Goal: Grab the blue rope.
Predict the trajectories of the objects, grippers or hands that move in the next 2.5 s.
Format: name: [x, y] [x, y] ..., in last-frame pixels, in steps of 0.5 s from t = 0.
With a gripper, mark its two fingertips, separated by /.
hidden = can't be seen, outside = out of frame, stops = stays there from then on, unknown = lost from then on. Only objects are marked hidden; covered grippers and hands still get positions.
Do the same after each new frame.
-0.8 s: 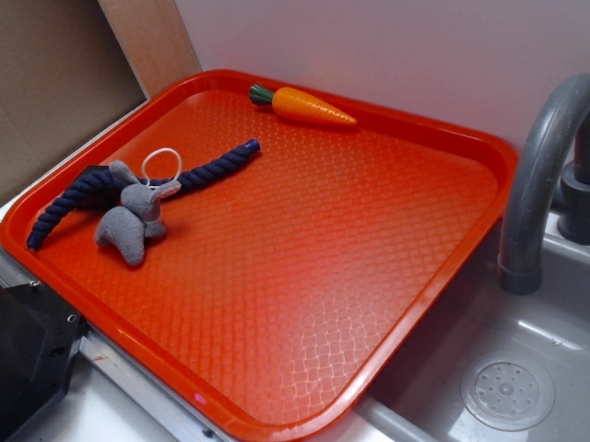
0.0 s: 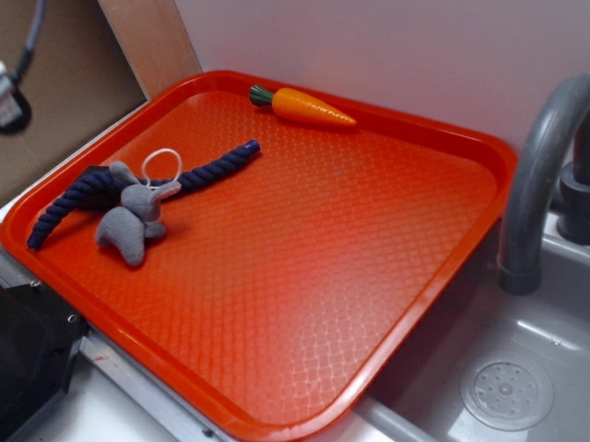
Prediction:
robot's right gripper: outside/[21, 110] [24, 156]/[55, 177] [31, 186]/[67, 213] [46, 207]/[80, 234] [54, 213]/[76, 233] [56, 214]/[73, 230]

